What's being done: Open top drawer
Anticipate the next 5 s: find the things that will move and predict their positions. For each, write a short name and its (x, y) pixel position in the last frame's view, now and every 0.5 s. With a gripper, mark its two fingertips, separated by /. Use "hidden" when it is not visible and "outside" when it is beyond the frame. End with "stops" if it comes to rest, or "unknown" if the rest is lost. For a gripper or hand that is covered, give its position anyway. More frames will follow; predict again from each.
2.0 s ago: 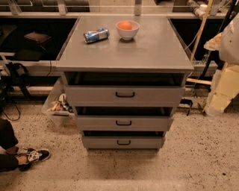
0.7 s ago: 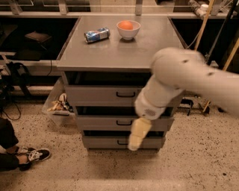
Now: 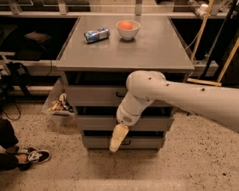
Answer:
robot gripper: (113, 150)/(115, 143) (121, 132)/(123, 125) (123, 114)/(125, 107) (123, 101)/(125, 95) (124, 103)/(126, 96) (123, 102)/(126, 95) (124, 103)/(127, 96) (131, 107)/(133, 100) (137, 111)/(139, 103) (138, 110)/(140, 101) (141, 106)/(142, 100)

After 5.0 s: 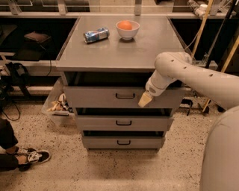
gray top drawer with black handle: (125, 88) (125, 90) (125, 91) (125, 92) (125, 93) (125, 95) (125, 97) (125, 97) (125, 97) stops
robot gripper: (141, 106)/(142, 100) (143, 106)/(143, 100) (144, 105)/(145, 100) (146, 105)/(146, 101) (147, 107)/(147, 102) (148, 109)/(148, 104) (149, 112)/(149, 107) (150, 113)/(150, 108) (150, 114)/(150, 109) (151, 116)/(151, 111) (152, 117)/(152, 112)

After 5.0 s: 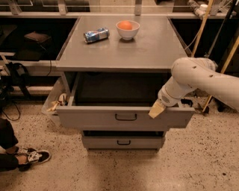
gray top drawer with black handle: (125, 99) (126, 100) (126, 100) (126, 101) (126, 101) (126, 102) (126, 103) (126, 105) (126, 106) stops
robot gripper: (152, 117)/(152, 112) (152, 118)/(152, 113) (152, 118)/(152, 113) (153, 120)/(153, 115) (153, 121)/(153, 116) (154, 122)/(154, 117) (154, 124)/(154, 119) (155, 127)/(155, 122) (156, 128)/(156, 123) (156, 129)/(156, 125) (156, 131)/(156, 126)

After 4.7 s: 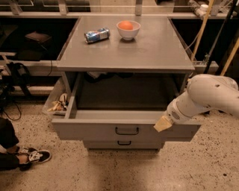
gray top drawer with black handle: (126, 107) (126, 108) (126, 108) (126, 109) stops
robot gripper: (156, 130)/(156, 125) (156, 131)/(156, 126) (157, 133)/(157, 128) (158, 134)/(158, 129) (159, 136)/(159, 131) (159, 138)/(159, 133) (159, 138)/(159, 133) (159, 138)/(159, 133) (158, 140)/(159, 134) (156, 143)/(158, 136) (153, 147)/(157, 138)

